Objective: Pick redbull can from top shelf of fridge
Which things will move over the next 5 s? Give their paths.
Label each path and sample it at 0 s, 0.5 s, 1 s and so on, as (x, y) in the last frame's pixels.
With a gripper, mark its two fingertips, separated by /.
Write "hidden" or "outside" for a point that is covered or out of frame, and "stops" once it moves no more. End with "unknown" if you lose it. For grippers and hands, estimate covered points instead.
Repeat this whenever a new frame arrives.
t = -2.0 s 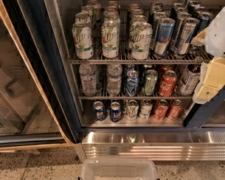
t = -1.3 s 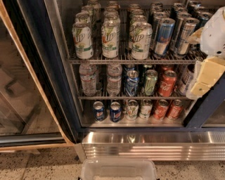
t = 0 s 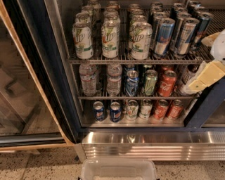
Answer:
robot gripper with yellow fingers: (186, 91)/(203, 41) (183, 84)/(209, 41) (182, 79)/(212, 38) (181, 75)/(213, 35) (179, 69)/(212, 32) (182, 61)/(220, 26) (183, 53)/(224, 22) (185, 53)/(224, 22) (187, 53)/(224, 23) (185, 52)/(224, 22) (181, 49)/(224, 21)

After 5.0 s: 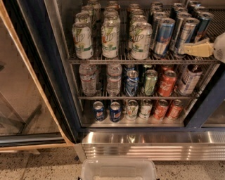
robot gripper with yellow fingers: (181, 49)/(224, 21) (182, 47)/(224, 20) (184, 45)/(224, 19) (189, 42)/(224, 20) (194, 39)/(224, 20) (198, 38)/(224, 21) (201, 37)/(224, 21) (202, 37)/(224, 20) (202, 36)/(224, 20) (203, 36)/(224, 20) (204, 35)/(224, 20)

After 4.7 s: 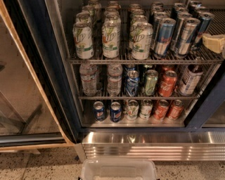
robot gripper with yellow fingers: (203, 36)/(224, 20) (205, 35)/(224, 20) (201, 36)/(224, 19) (196, 38)/(224, 19) (193, 38)/(224, 18) (192, 38)/(224, 18) (192, 39)/(224, 20) (192, 41)/(224, 23) (189, 42)/(224, 24) (187, 44)/(224, 25) (189, 40)/(224, 23)

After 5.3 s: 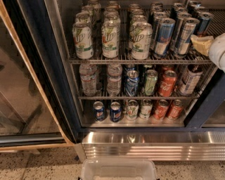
robot gripper with yellow fingers: (192, 37)/(224, 21) (197, 33)/(217, 21) (196, 33)/(218, 19) (198, 31)/(220, 17) (200, 31)/(223, 17) (199, 32)/(224, 17) (199, 31)/(221, 17) (204, 28)/(216, 20) (207, 27)/(214, 21) (204, 29)/(214, 21) (199, 31)/(216, 20)

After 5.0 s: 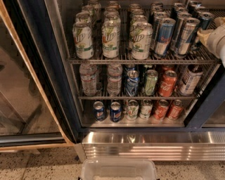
blue and silver Red Bull can: (186, 37) (180, 38) (177, 38) stops
robot gripper with yellow fingers: (199, 31)/(216, 20) (190, 36)/(223, 20) (188, 37)/(224, 21) (190, 36)/(224, 21) (193, 33)/(223, 15) (194, 32)/(221, 16) (193, 30)/(217, 15) (192, 27)/(215, 12) (191, 26)/(217, 11) (191, 28)/(219, 12) (191, 28)/(218, 13)

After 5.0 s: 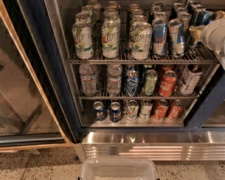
robot gripper with yellow fingers: (191, 28)/(218, 13) (192, 27)/(218, 13) (193, 24)/(218, 15) (192, 25)/(218, 17) (191, 26)/(218, 20) (189, 27)/(214, 22) (187, 29)/(211, 24) (185, 29)/(212, 25) (185, 28)/(212, 24) (187, 27)/(213, 23) (187, 27)/(214, 23)

